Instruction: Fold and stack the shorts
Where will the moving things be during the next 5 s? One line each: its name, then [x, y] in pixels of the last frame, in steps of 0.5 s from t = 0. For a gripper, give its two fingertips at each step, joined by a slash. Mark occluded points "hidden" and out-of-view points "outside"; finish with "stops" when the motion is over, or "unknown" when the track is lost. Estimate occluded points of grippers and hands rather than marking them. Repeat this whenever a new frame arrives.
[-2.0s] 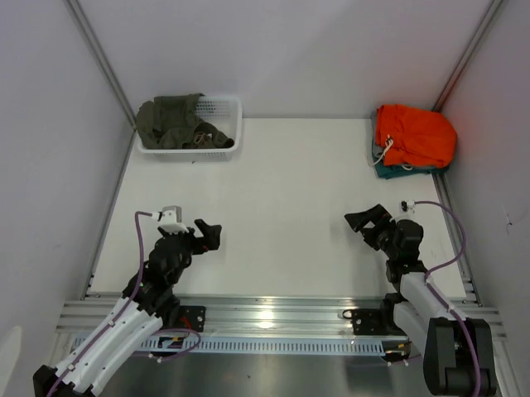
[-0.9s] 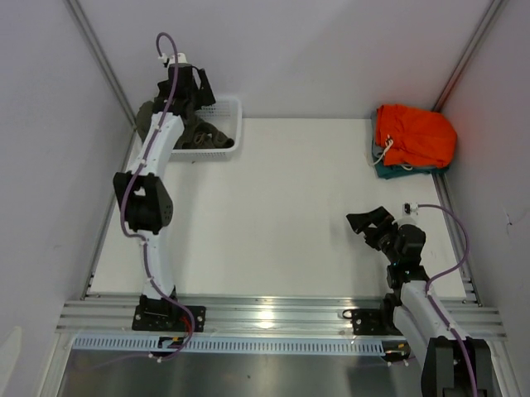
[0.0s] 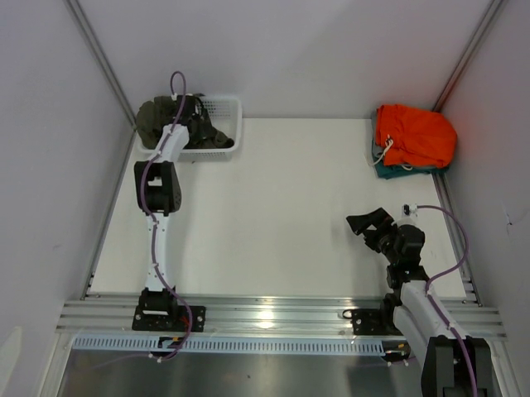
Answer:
olive green shorts: [178, 125] [177, 124] [182, 110] [184, 64] [203, 129] [214, 176] [219, 206] [223, 232] [223, 232] [224, 229] [224, 225]
white plastic basket: [190, 128] [190, 127] [190, 127] [191, 131] [191, 131] [191, 131] [191, 131] [190, 131] [175, 128] stops
robot's left gripper: [191, 143]/[210, 137] [197, 134]/[197, 134] [182, 92]/[182, 92] [163, 20]/[163, 20] [165, 24]/[165, 24] [205, 156]/[205, 156] [211, 217]/[211, 217] [213, 221]/[213, 221] [211, 222]/[211, 222] [212, 220]/[212, 220] [216, 200]/[216, 200]
robot's right gripper: [348, 217]/[362, 229] [348, 219]/[362, 231] [348, 218]/[362, 230] [348, 218]/[362, 230] [348, 217]/[362, 228] [322, 182]/[339, 190] [258, 153]/[272, 159] [230, 144]/[236, 148] [211, 137]/[220, 142] [258, 109]/[271, 117] [246, 199]/[265, 194]

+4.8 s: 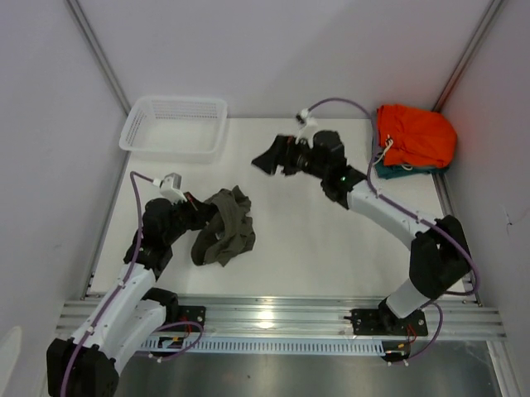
olive green shorts: [224, 227] [222, 220] [222, 219] [222, 219] [224, 218] [232, 214] [233, 212] [233, 212] [237, 204] [257, 214] [264, 224]
robot's left gripper: [216, 207]/[216, 207] [210, 194]/[210, 194] [207, 196]/[207, 196] [207, 195]/[207, 195] [206, 195]/[206, 195] [210, 196]/[210, 196] [211, 192]/[212, 192] [214, 192]/[215, 192] [239, 166]/[240, 166] [312, 164]/[314, 165] [286, 154]/[308, 157]
robot's right gripper: [254, 162]/[272, 160] [231, 250]/[253, 236] [210, 247]/[237, 233] [209, 238]/[238, 227] [215, 229]/[243, 221] [265, 221]/[269, 219] [257, 226]/[262, 223] [247, 248]/[247, 248] [251, 228]/[251, 228] [278, 240]/[278, 240] [286, 255]/[294, 252]

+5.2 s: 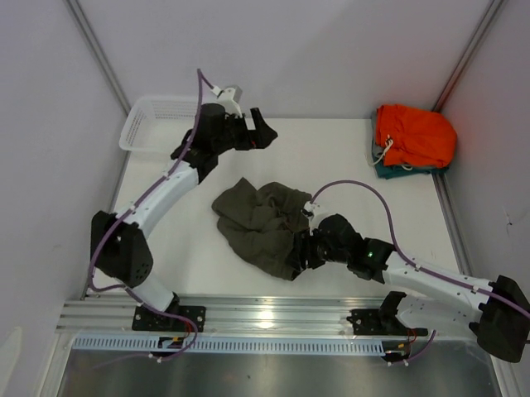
olive green shorts: [263, 226] [263, 226] [263, 226] [263, 226] [264, 219] [282, 215] [288, 214] [297, 214] [306, 212] [311, 201] [301, 173]
robot's left gripper: [254, 136]/[277, 135] [226, 166]/[251, 163] [219, 179]/[244, 177] [218, 186]/[243, 184] [218, 185]/[243, 185] [230, 201]/[251, 208] [241, 214]/[264, 224] [254, 211]/[274, 223] [268, 216]/[278, 223] [277, 217]/[277, 217] [265, 147]/[265, 147]
robot's right gripper: [285, 262]/[297, 256] [279, 272]/[294, 256] [271, 288]/[281, 264] [283, 285]/[288, 265] [292, 246]/[292, 246] [328, 193]/[328, 193] [342, 187]/[342, 187] [348, 182]/[348, 182] [348, 181]/[348, 181] [353, 175]/[353, 175] [358, 129]/[358, 129]

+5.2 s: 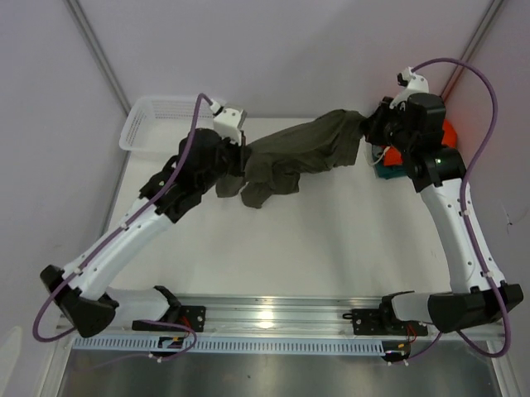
olive green shorts: [291, 156] [300, 201] [317, 217] [317, 217] [317, 217] [317, 217] [317, 217] [306, 203] [281, 184] [253, 185] [240, 200]
robot's left gripper: [251, 151]/[251, 151] [269, 247]/[270, 247] [264, 238]/[284, 252] [284, 253]/[301, 273] [306, 276]/[319, 298] [308, 275]/[320, 295] [310, 283]/[312, 286] [291, 253]/[291, 253] [208, 173]/[208, 173] [155, 146]/[155, 146] [108, 146]/[108, 146]
robot's right gripper: [364, 124]/[364, 124] [368, 194]/[368, 194] [391, 191]/[391, 191] [391, 191]/[391, 191] [389, 191]/[389, 191] [386, 192]/[386, 192] [386, 191]/[386, 191] [380, 183]/[380, 183] [331, 166]/[331, 166] [333, 154]/[333, 154] [341, 177]/[341, 177]

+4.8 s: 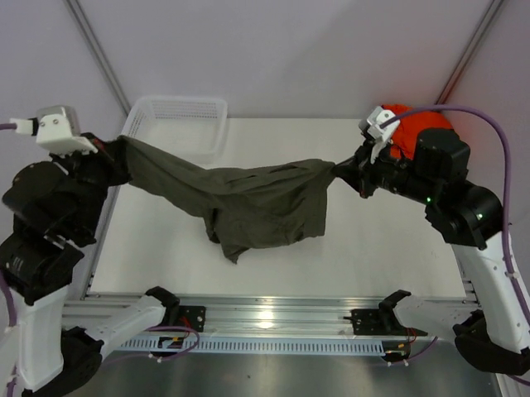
olive green shorts: [242, 198] [237, 202] [232, 205] [245, 228] [263, 241] [281, 227] [281, 210] [282, 192] stops
robot's left gripper: [123, 138]/[123, 138] [100, 142]/[100, 142] [99, 142]/[99, 142] [102, 155]/[102, 155] [209, 163]/[209, 163] [219, 177]/[219, 177] [213, 169]/[213, 169] [198, 170]/[207, 165] [198, 172]/[215, 165] [238, 211]/[257, 212] [233, 229]/[253, 230]
robot's right gripper: [333, 167]/[333, 167] [344, 178]/[344, 178] [333, 171]/[333, 171] [352, 194]/[352, 194] [332, 178]/[332, 178] [324, 176]/[324, 176] [325, 136]/[325, 136] [323, 133]/[326, 134] [333, 132]/[343, 136] [340, 165]/[351, 174] [337, 160]/[347, 167]

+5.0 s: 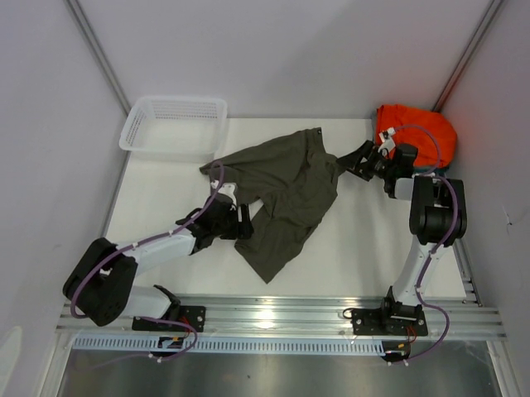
olive green shorts: [282, 191] [283, 191] [285, 190] [287, 191] [287, 191] [286, 194] [280, 205] [275, 217] [270, 224] stops
robot's left gripper: [233, 229]/[253, 230] [245, 229]/[264, 233] [248, 231]/[266, 235] [246, 231]/[265, 236] [248, 231]/[267, 237] [248, 230]/[266, 237] [247, 231]/[266, 237] [258, 190]/[279, 194] [308, 180]/[324, 184] [329, 198]/[343, 201] [330, 197]/[345, 198]
robot's right gripper: [337, 160]/[347, 167] [335, 165]/[335, 165] [337, 141]/[338, 141] [340, 177]/[358, 184] [349, 168]/[366, 174] [346, 170]/[362, 176] [350, 188]/[350, 188] [341, 224]/[341, 224] [330, 253]/[330, 253] [323, 264]/[323, 264] [329, 266]/[329, 266]

